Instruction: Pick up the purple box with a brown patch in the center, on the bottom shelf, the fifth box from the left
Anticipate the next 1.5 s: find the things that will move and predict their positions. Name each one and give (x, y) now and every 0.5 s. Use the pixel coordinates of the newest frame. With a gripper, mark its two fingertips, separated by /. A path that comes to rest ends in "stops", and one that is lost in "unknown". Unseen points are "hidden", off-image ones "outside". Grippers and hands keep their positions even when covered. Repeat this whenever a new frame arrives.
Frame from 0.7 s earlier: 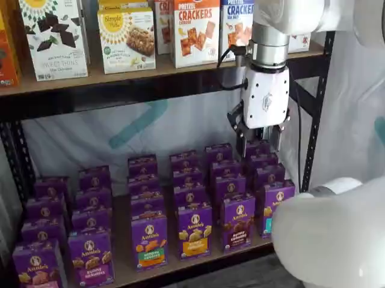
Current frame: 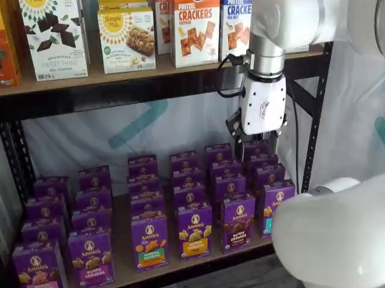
robot gripper: (240, 162)/(274, 155) (233, 174)/(265, 169) (227, 193)/(258, 187) (222, 214)/(253, 209)

